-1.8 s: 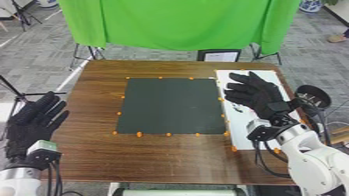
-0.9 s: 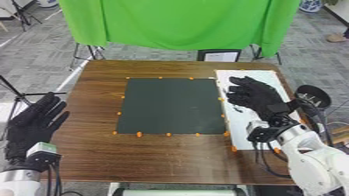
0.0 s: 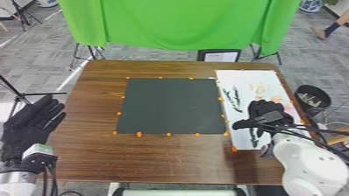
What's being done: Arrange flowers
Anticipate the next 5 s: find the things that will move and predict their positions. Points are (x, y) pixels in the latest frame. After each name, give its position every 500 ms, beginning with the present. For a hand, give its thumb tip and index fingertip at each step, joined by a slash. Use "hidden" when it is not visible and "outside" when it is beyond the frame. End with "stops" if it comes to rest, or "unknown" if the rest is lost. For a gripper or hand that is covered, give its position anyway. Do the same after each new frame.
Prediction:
small leafy green stem: (252, 135) (252, 135) (252, 135) (252, 135) (250, 135) (247, 133) (216, 119) (179, 103) (163, 111) (148, 119) (142, 122)
left robot hand: (29, 105)/(50, 95) (31, 106)/(52, 97) (33, 108)/(53, 99) (39, 109)/(60, 101) (40, 111)/(60, 102) (32, 112)/(54, 103) (19, 114)/(41, 104) (4, 115)/(27, 105) (12, 112)/(34, 102) (19, 109)/(40, 100) (23, 106)/(45, 98)
right robot hand: (233, 127)/(250, 112) (239, 134)/(254, 122) (244, 142)/(257, 133) (247, 140)/(255, 139) (249, 141)/(253, 139) (246, 140)/(250, 138) (215, 125)/(219, 123) (176, 108)/(181, 106) (161, 116)/(165, 113) (145, 123)/(150, 120) (139, 127)/(143, 123)

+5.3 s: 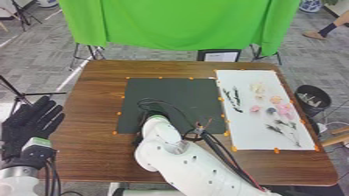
branching green sprig: (285, 132) (285, 132) (285, 132) hidden (285, 132) (285, 132) (285, 133) (287, 134) (288, 129) (265, 112) (221, 97)
left robot hand: (25, 106)/(46, 97) (28, 105)/(49, 96) (25, 106)/(47, 97) (28, 108)/(49, 99) (31, 109)/(52, 100) (32, 110)/(53, 101) (31, 111)/(51, 102) (27, 113)/(48, 103) (27, 113)/(48, 104) (30, 114)/(51, 105) (34, 114)/(55, 105)
right robot hand: (139, 127)/(143, 123) (137, 126)/(143, 122) (138, 113)/(149, 109) (193, 92)/(207, 97) (259, 97)/(275, 105) (280, 116)/(297, 119) (283, 126)/(297, 127) (288, 133)/(295, 131) (286, 128)/(294, 130) (262, 108)/(272, 114) (219, 94)/(229, 100)

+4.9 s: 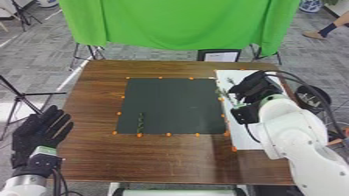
branching green sprig: (230, 95) (185, 105) (179, 110) (173, 115) (167, 119) stops
left robot hand: (33, 115)/(54, 106) (40, 111)/(61, 102) (47, 111)/(67, 103) (54, 111)/(73, 104) (59, 111)/(79, 105) (54, 113)/(74, 106) (54, 113)/(74, 106) (53, 113)/(73, 106) (51, 114)/(72, 107) (50, 117)/(71, 109) (49, 119)/(69, 111)
right robot hand: (228, 91)/(238, 97) (183, 102)/(193, 108) (176, 109)/(185, 114) (169, 115)/(177, 120) (163, 120)/(170, 125) (162, 120)/(170, 126) (156, 113)/(168, 122) (160, 107)/(172, 114) (164, 109)/(176, 114) (165, 120)/(174, 122) (172, 123)/(180, 123)

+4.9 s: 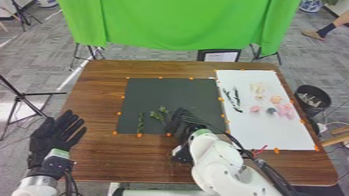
dark green forked sprig: (233, 100) (233, 100) (233, 100) (233, 100) (233, 100) (232, 101) (223, 94) (199, 110) (194, 118) (195, 120) (196, 120)
right robot hand: (166, 129)/(173, 128) (196, 97)/(208, 103) (216, 99)/(229, 98) (224, 102)/(234, 100) (230, 105)/(236, 103) (228, 105)/(234, 105) (217, 98)/(226, 101) (197, 111)/(205, 115) (195, 121)/(201, 124) (197, 124)/(203, 128) (197, 118)/(204, 127)

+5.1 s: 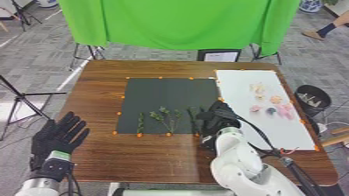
small pink flower: (255, 109) hidden hidden hidden hidden (143, 102) (127, 111) (128, 116) (129, 121) stops
left robot hand: (51, 121)/(71, 113) (52, 117)/(72, 108) (49, 115)/(69, 106) (46, 113)/(67, 105) (44, 113)/(65, 105) (49, 112)/(69, 104) (58, 110)/(77, 103) (59, 110)/(78, 104) (61, 110)/(79, 104) (52, 113)/(71, 106) (40, 116)/(61, 108)
right robot hand: (196, 117)/(204, 126) (227, 101)/(235, 84) (240, 111)/(245, 98) (252, 121)/(255, 112) (214, 103)/(217, 99) (143, 106)/(142, 98) (127, 115)/(124, 107) (127, 119)/(123, 111) (126, 123)/(123, 115) (144, 107)/(147, 91) (216, 87)/(222, 69)

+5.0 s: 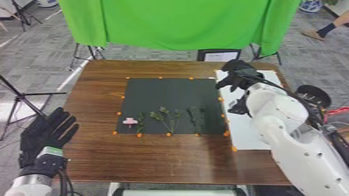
small blue-grey flower: hidden hidden (271, 111) (270, 114) (243, 93) (154, 91) (132, 101) hidden hidden hidden hidden
left robot hand: (40, 116)/(61, 108) (40, 116)/(61, 108) (43, 117)/(62, 109) (43, 118)/(63, 110) (45, 117)/(64, 109) (50, 113)/(69, 106) (60, 107)/(79, 100) stops
right robot hand: (216, 87)/(222, 69) (264, 117)/(265, 100) (273, 118)/(272, 108) (272, 118)/(272, 111) (244, 96)/(246, 90) (158, 94)/(156, 87) (136, 105)/(133, 96) (134, 106)/(130, 98) (131, 107)/(126, 100) (134, 110)/(129, 102) (138, 113)/(133, 105)

